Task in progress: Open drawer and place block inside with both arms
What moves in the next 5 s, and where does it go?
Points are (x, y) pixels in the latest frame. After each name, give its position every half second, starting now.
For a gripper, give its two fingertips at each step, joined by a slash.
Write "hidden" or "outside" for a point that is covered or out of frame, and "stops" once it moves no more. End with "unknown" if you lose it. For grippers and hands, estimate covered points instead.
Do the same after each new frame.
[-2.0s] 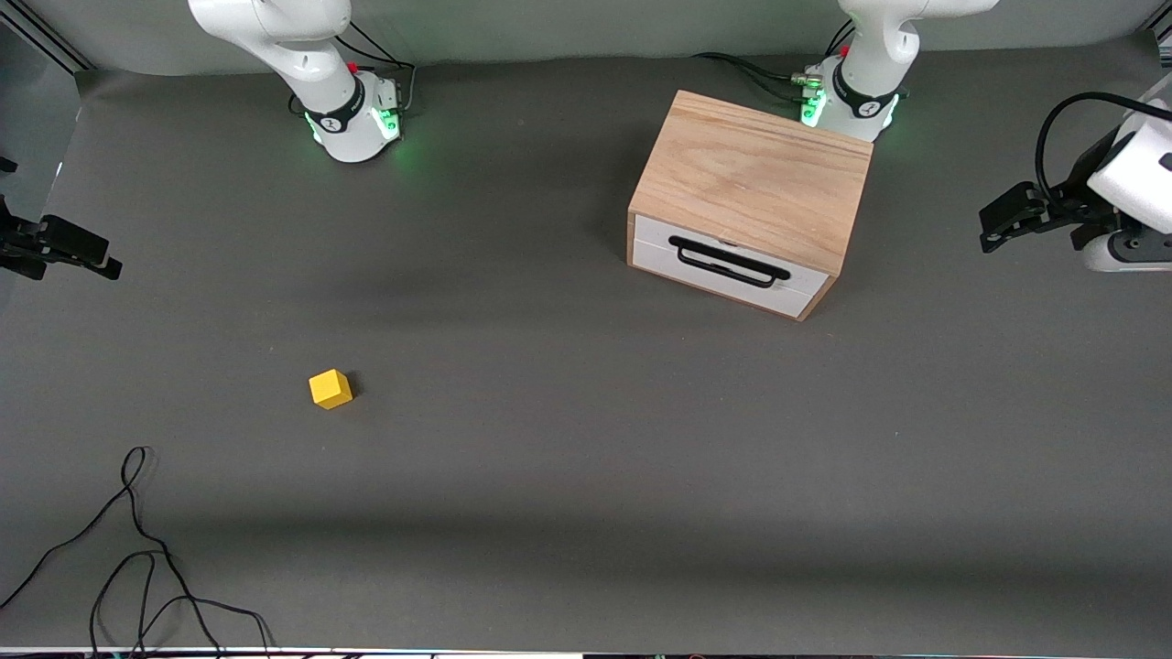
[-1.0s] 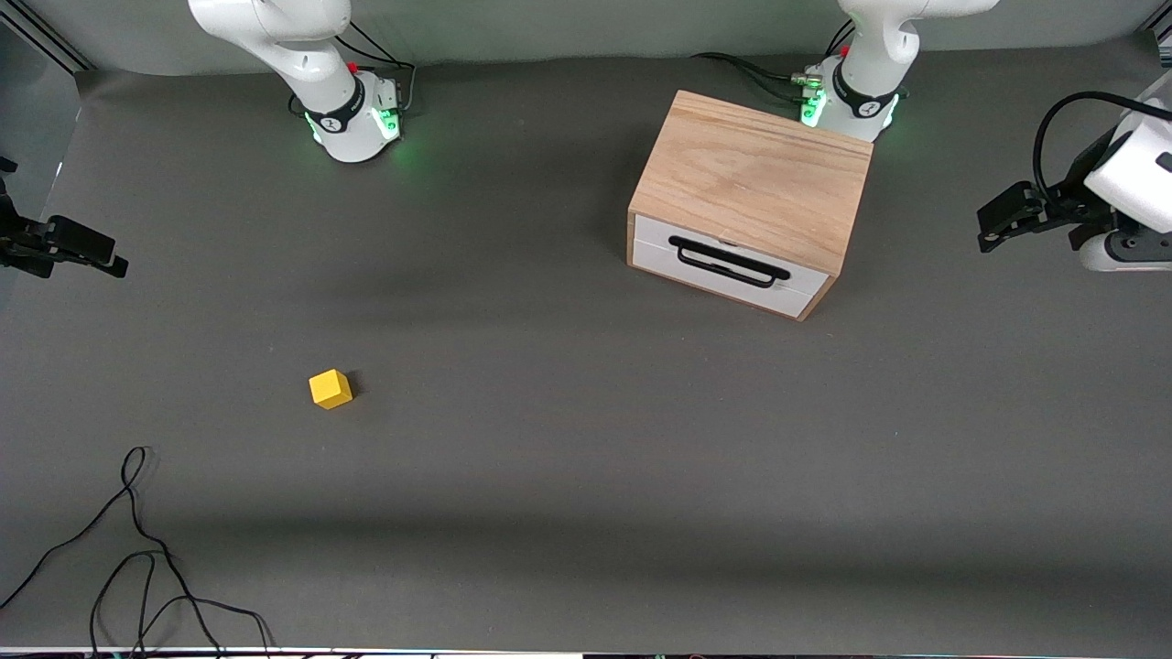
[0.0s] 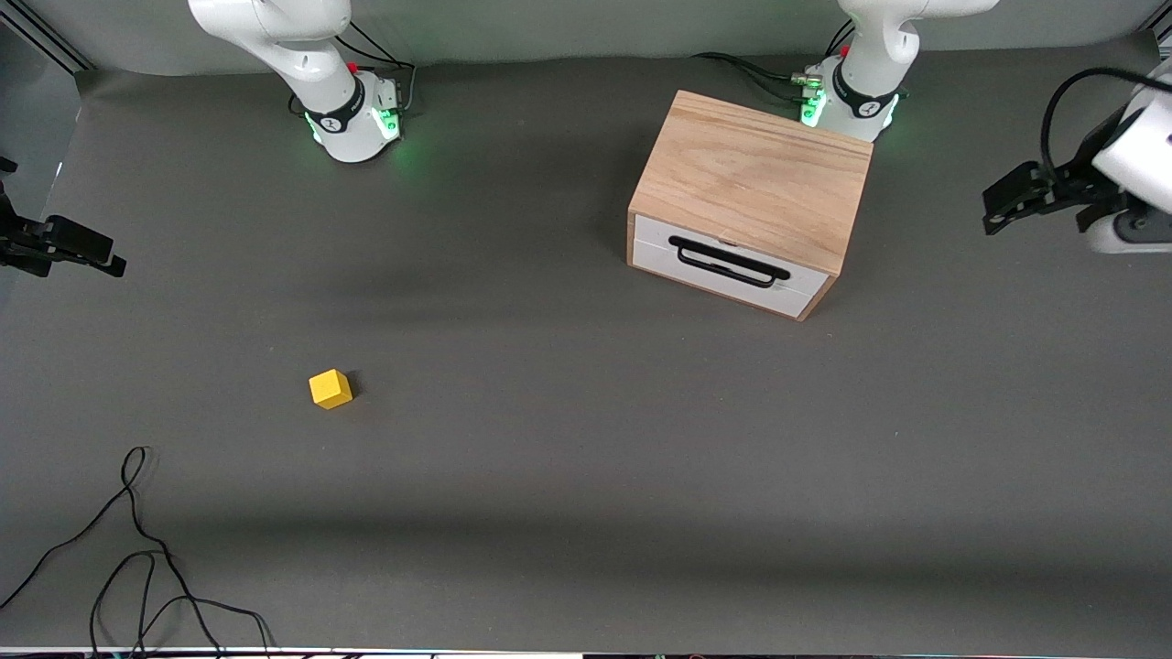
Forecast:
robot's left gripper: (992, 224)/(1080, 220) (1031, 183)/(1128, 177) (1022, 178)/(1119, 173) (996, 208)/(1084, 205) (987, 213)/(1074, 208) (885, 253)/(950, 216) (762, 312)/(802, 267) (738, 314)/(770, 271) (734, 305)/(764, 264) (724, 311)/(752, 271) (718, 313)/(741, 276)
robot's right gripper: (52, 269)/(120, 270) (52, 269)/(120, 270) (52, 271)/(121, 271) (56, 281)/(124, 281) (58, 284)/(127, 284) (58, 296)/(127, 296) (116, 335)/(184, 334) (182, 340)/(247, 341) (216, 350)/(275, 350) (263, 363)/(315, 359) (287, 384)/(335, 374)

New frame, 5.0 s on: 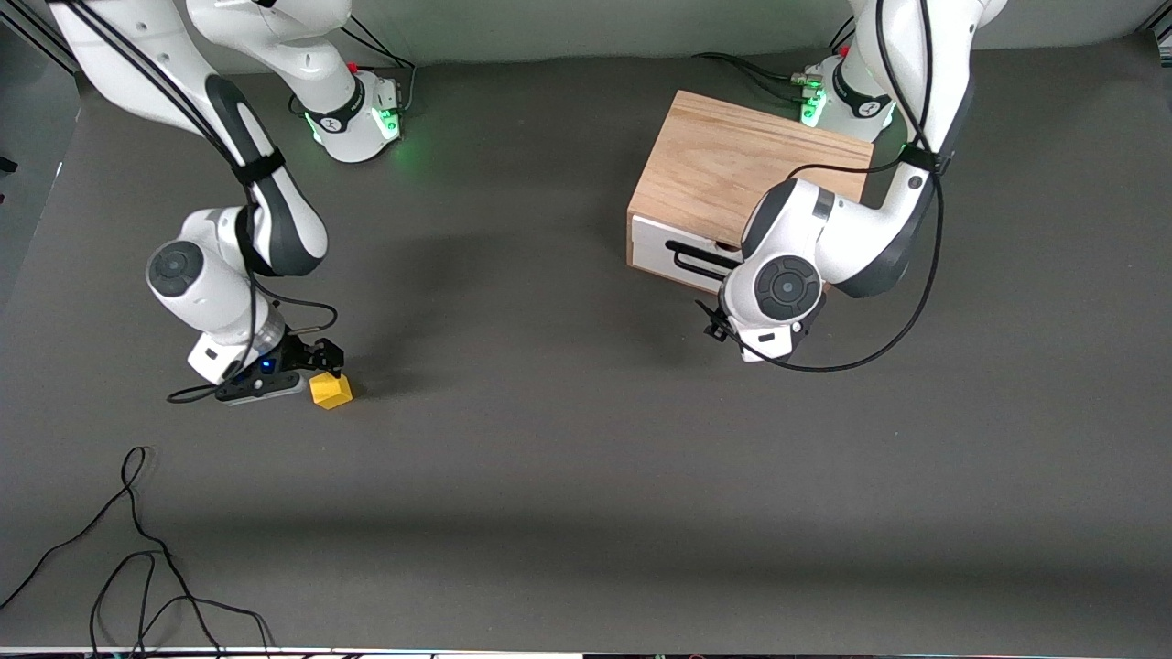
yellow block: (330, 388) (330, 388) (329, 390) (328, 391) (287, 373) (211, 339) (174, 300) (175, 280) (190, 275) stops
white-fronted drawer with black handle: (738, 238) (733, 250) (730, 257) stops
robot's left gripper: (718, 312)/(741, 275) (716, 330)/(740, 291) (713, 342)/(735, 305) (711, 348)/(731, 315) (706, 360)/(731, 315) (724, 357)/(753, 312) (746, 329)/(776, 280) (748, 320)/(778, 270) (727, 353)/(755, 307) (716, 349)/(742, 304) (715, 342)/(740, 298)
robot's right gripper: (285, 383)/(334, 374) (298, 393)/(345, 380) (301, 396)/(344, 384) (312, 397)/(339, 390) (277, 394)/(306, 387) (188, 352)/(221, 348) (136, 292)/(172, 295) (150, 281)/(184, 286) (169, 272)/(203, 277) stops

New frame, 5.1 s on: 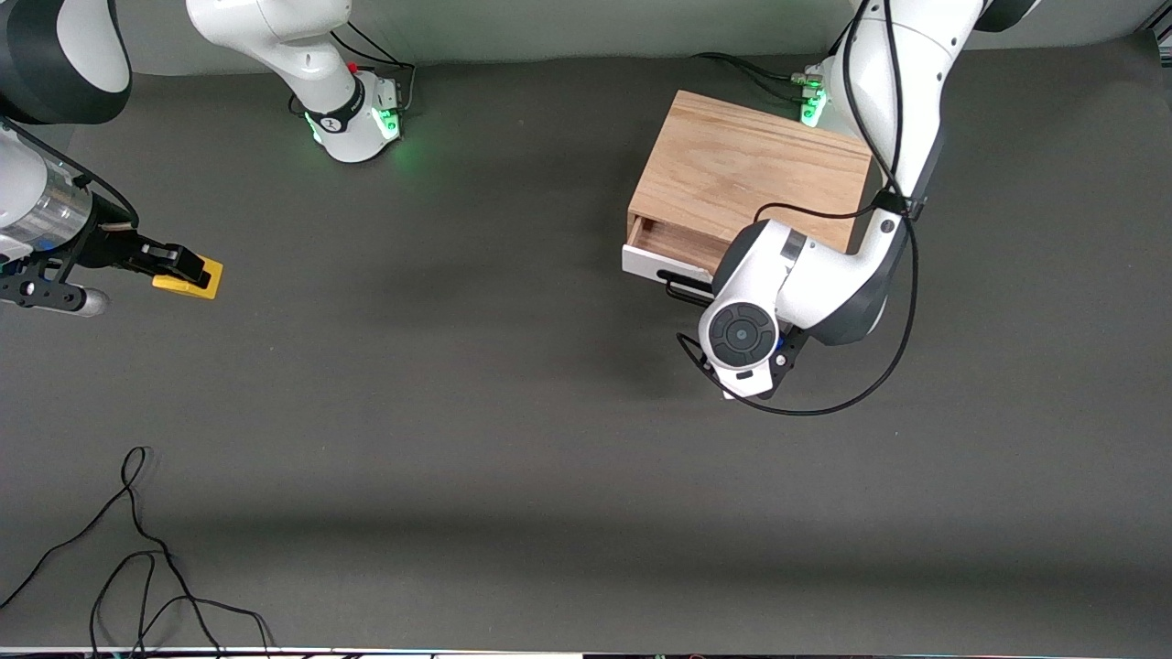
yellow block: (196, 278) (198, 280) (198, 280) (198, 280) (199, 280) (202, 280) (256, 268) (377, 240) (501, 239) (598, 240) (646, 237)
robot's left gripper: (713, 344)/(739, 300) (703, 363)/(728, 319) (696, 374)/(721, 330) (705, 361)/(730, 316) (721, 334)/(749, 286) (774, 305)/(814, 255) (891, 277)/(963, 242) (934, 308)/(1013, 288) (959, 326)/(1039, 310) (954, 301)/(1036, 287) (954, 293)/(1039, 280)
robot's right gripper: (170, 275)/(204, 281) (171, 276)/(205, 283) (171, 277)/(205, 283) (171, 277)/(205, 283) (171, 277)/(205, 283) (171, 277)/(205, 283) (216, 270)/(251, 277) (357, 234)/(391, 244) (487, 228)/(520, 242) (584, 226)/(616, 241) (637, 234)/(666, 247)

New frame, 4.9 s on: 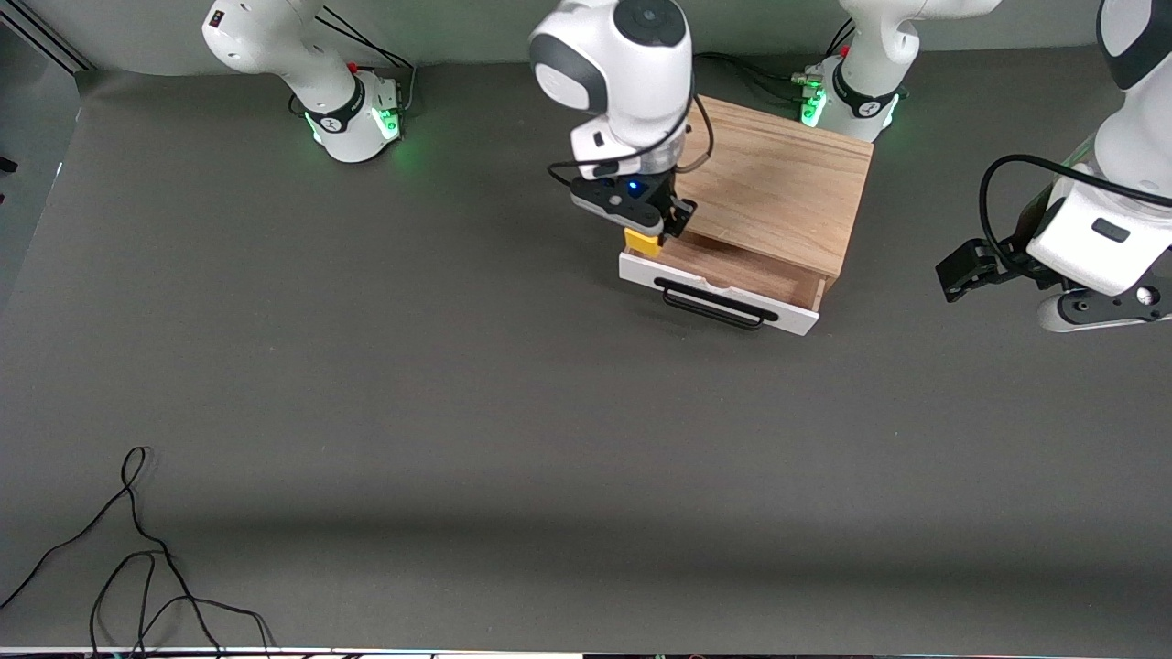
yellow block: (645, 236) (649, 240) (654, 243) (659, 247) (667, 239) stops
robot's left gripper: (951, 293)/(1036, 280) (964, 294)/(1050, 279) (982, 297)/(1065, 280) (981, 269)/(1057, 252) (975, 250)/(1051, 233) (974, 251)/(1049, 234) (963, 246)/(1043, 230) (961, 259)/(1041, 244) stops
robot's right gripper: (631, 229)/(660, 242) (644, 241)/(673, 254) (645, 240)/(673, 253) (644, 242)/(673, 256) (638, 233)/(685, 254) (600, 221)/(651, 249) (444, 224)/(505, 251) (231, 251)/(297, 266) (96, 272)/(166, 275) (55, 272)/(124, 276) (58, 268)/(127, 271)

